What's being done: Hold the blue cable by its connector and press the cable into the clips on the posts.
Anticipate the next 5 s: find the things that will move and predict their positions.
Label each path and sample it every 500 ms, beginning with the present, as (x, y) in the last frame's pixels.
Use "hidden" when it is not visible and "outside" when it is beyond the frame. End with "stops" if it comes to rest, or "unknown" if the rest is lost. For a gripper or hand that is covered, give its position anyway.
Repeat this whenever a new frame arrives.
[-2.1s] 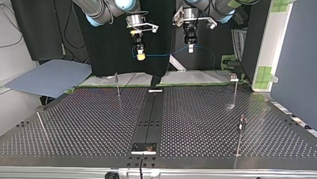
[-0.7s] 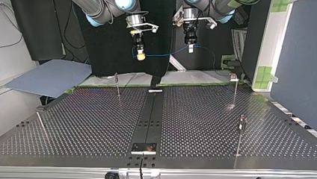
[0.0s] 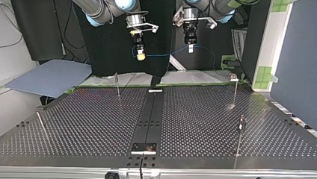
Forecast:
blue cable: (182, 49) (182, 49) (182, 49) (182, 47) (184, 44) (184, 44) (186, 47) (189, 52) (192, 57) (197, 65) (205, 78)
robot's left gripper: (191, 52) (191, 52) (191, 52) (189, 47) (189, 47) (189, 47) (191, 47) (192, 55) (198, 59) (208, 65) (218, 77)
robot's right gripper: (142, 57) (142, 57) (142, 57) (142, 55) (145, 48) (145, 47) (147, 47) (149, 57) (150, 68) (153, 78) (156, 85)

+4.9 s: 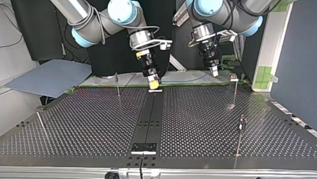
blue cable: (202, 77) (215, 84) (221, 91) (223, 100) (222, 102) (221, 107) (219, 108) stops
robot's left gripper: (215, 75) (233, 87) (251, 95) (264, 108) (263, 113) (264, 120) (266, 121) (267, 124) (272, 130) (277, 139) (277, 142)
robot's right gripper: (156, 84) (156, 89) (162, 95) (163, 100) (161, 101) (158, 102) (159, 103) (154, 106) (151, 110) (150, 118) (150, 120)

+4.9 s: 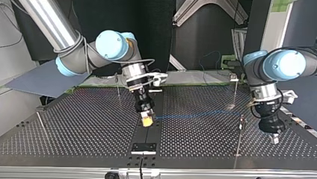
robot's left gripper: (276, 142) (279, 143) (271, 143) (269, 143) (272, 139) (266, 129) (259, 115) (252, 106) (250, 107) (254, 108) (252, 110)
robot's right gripper: (150, 120) (148, 128) (150, 125) stops

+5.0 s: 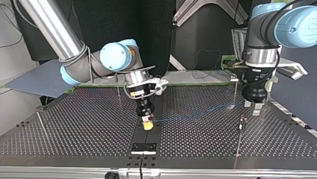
blue cable: (217, 106) (217, 106) (214, 104) (209, 100) (199, 94) (180, 84) (181, 85) (182, 87) (181, 85) (179, 82) (178, 82)
robot's left gripper: (252, 110) (251, 109) (247, 107) (233, 98) (213, 91) (188, 82) (181, 77) (192, 87) (204, 94) (207, 102) (196, 99)
robot's right gripper: (150, 123) (151, 122) (151, 122) (150, 122) (150, 122) (151, 122) (152, 121) (156, 115) (157, 114) stops

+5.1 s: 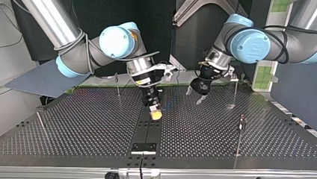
blue cable: (178, 82) (178, 82) (178, 82) (179, 82) (179, 82) (179, 82) (180, 82) (180, 82) (181, 82) (183, 83) (188, 85)
robot's left gripper: (194, 98) (184, 94) (181, 94) (179, 94) (178, 98) (178, 100) (177, 106) (176, 107) (177, 106) (176, 105) (179, 106)

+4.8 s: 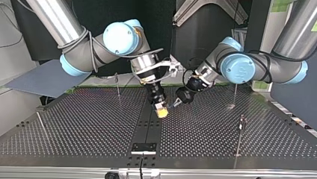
blue cable: (185, 84) (192, 88) (199, 91) (204, 96) (210, 100) (215, 100) (220, 101) (225, 104) (225, 107) (224, 110) (224, 112)
robot's left gripper: (176, 105) (183, 106) (194, 111) (206, 105) (221, 105) (233, 104) (244, 106) (256, 113) (259, 117) (258, 120) (261, 125)
robot's right gripper: (163, 110) (164, 110) (165, 109) (167, 109) (169, 108) (173, 106) (177, 106) (180, 106) (180, 108) (179, 109) (177, 110)

